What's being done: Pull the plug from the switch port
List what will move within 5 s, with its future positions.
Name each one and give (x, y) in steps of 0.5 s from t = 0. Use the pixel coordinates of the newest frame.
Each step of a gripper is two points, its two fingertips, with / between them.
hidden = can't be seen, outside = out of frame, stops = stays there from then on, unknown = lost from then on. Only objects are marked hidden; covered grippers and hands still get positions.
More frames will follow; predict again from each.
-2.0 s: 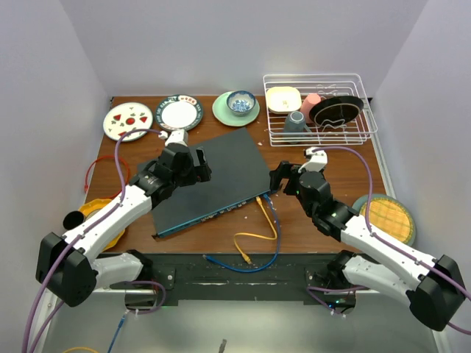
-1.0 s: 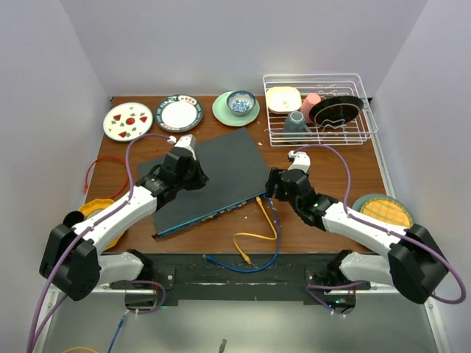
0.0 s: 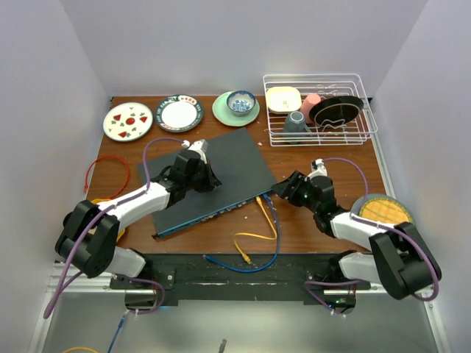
blue network cable: (255, 247) (255, 247) (255, 247) (255, 247) (255, 247) (255, 247) (255, 247) (256, 248) (261, 247) (273, 235) (283, 228)
robot's left gripper: (221, 183)/(221, 183) (226, 179)/(226, 179) (227, 180)/(227, 180) (227, 181)/(227, 181) (228, 181)/(228, 181) (228, 181)/(228, 181) (234, 183)/(240, 184) (236, 188)/(241, 189) (236, 188)/(240, 188) (233, 178)/(238, 179) (232, 175)/(237, 176)
robot's right gripper: (272, 187)/(282, 192) (264, 192)/(270, 197) (266, 192)/(271, 196) (264, 194)/(268, 198) (262, 195)/(265, 198) (263, 195)/(264, 196) (263, 195)/(264, 196) (264, 196)/(265, 197) (269, 201)/(270, 202) (287, 163)/(289, 163) (307, 157)/(309, 157)

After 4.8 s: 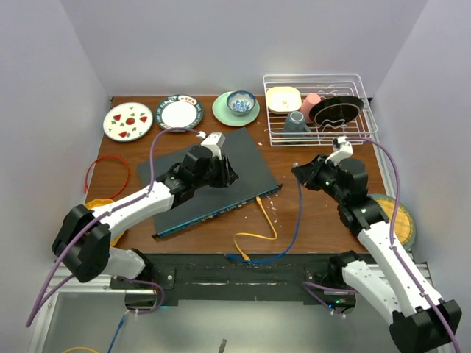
blue network cable: (280, 229) (287, 226) (290, 226) (290, 227) (290, 227) (290, 227) (291, 228) (279, 212) (268, 199) (258, 177) (193, 126)
robot's left gripper: (233, 176)/(237, 176) (235, 175)/(245, 177) (279, 189)/(289, 208) (293, 209)/(301, 231) (303, 217)/(308, 239) (308, 231)/(310, 242) (308, 241)/(308, 241) (303, 237)/(303, 237) (283, 231)/(283, 231) (277, 235)/(277, 235) (218, 98)/(218, 98)
robot's right gripper: (294, 169)/(296, 169) (309, 162)/(311, 162) (307, 162)/(309, 163) (301, 166)/(303, 166) (302, 166)/(303, 166) (302, 166)/(304, 167) (296, 166)/(312, 169) (298, 165)/(317, 171) (296, 164)/(315, 170) (293, 166)/(312, 171) (289, 165)/(307, 170)

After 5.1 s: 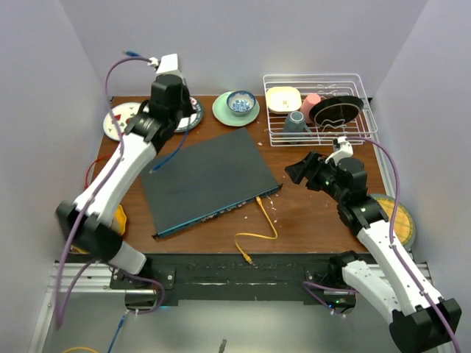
blue network cable: (169, 110) (112, 118) (114, 137) (119, 153) (120, 157) stops
robot's left gripper: (188, 100)/(188, 100) (119, 109)/(119, 109) (111, 127)/(116, 124) (124, 122)/(142, 110) (222, 168)/(225, 168) (237, 175)/(237, 175) (242, 186)/(242, 186) (244, 189)/(244, 189) stops
robot's right gripper: (287, 168)/(303, 172) (282, 171)/(298, 175) (279, 172)/(295, 176) (280, 172)/(296, 176) (277, 179)/(291, 183) (270, 190)/(281, 194) (260, 195)/(267, 197) (256, 199)/(264, 201) (253, 198)/(258, 200) stops

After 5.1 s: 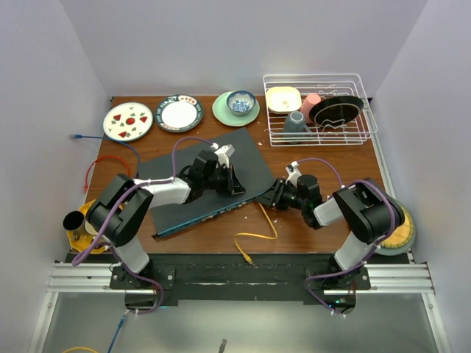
yellow network cable: (255, 233) (255, 234) (255, 234) (255, 235) (258, 238) (268, 219) (268, 218) (257, 213) (251, 189) (229, 161) (220, 159)
robot's left gripper: (245, 190)/(245, 190) (246, 191)/(246, 191) (246, 191)/(246, 191) (246, 191)/(246, 191) (246, 191)/(246, 191) (241, 170)/(254, 175) (258, 186)/(266, 201) (276, 204)/(283, 216) (266, 187)/(266, 187) (157, 118)/(157, 118) (100, 114)/(111, 105)
robot's right gripper: (256, 198)/(259, 200) (255, 198)/(256, 199) (255, 199)/(256, 199) (256, 200)/(257, 201) (261, 204)/(262, 204) (269, 176)/(271, 176) (269, 173)/(270, 173) (263, 170)/(264, 170) (267, 163)/(280, 162) (267, 165)/(281, 166) (264, 172)/(278, 172)

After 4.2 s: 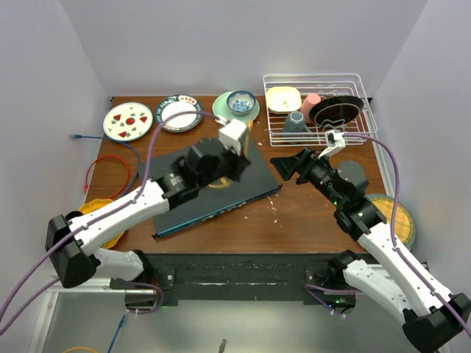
yellow network cable: (234, 162) (225, 160) (216, 158) (207, 156) (199, 155) (190, 153) (181, 151) (172, 149) (163, 147) (154, 145) (145, 144)
robot's left gripper: (248, 159)/(248, 159) (119, 112)/(119, 112) (103, 128)/(120, 114) (161, 125)/(185, 116) (202, 180)/(224, 177) (212, 188)/(226, 186) (219, 192)/(220, 192) (220, 192)/(220, 192) (221, 194)/(222, 194) stops
robot's right gripper: (271, 159)/(285, 158) (266, 168)/(280, 168) (264, 173)/(278, 173) (258, 176)/(271, 175) (249, 195)/(262, 195) (250, 202)/(259, 202) (249, 208)/(256, 209) (244, 205)/(249, 206) (245, 199)/(251, 200) (246, 200)/(252, 200) (243, 204)/(249, 205)

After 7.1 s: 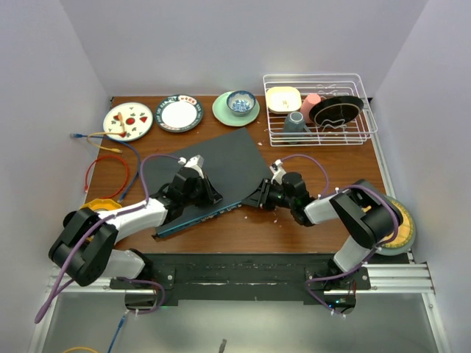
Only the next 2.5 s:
robot's right gripper: (243, 202)/(245, 203) (242, 203)/(245, 203) (243, 203)/(245, 203) (244, 204)/(246, 204) (248, 211)/(250, 211) (243, 210)/(247, 211)

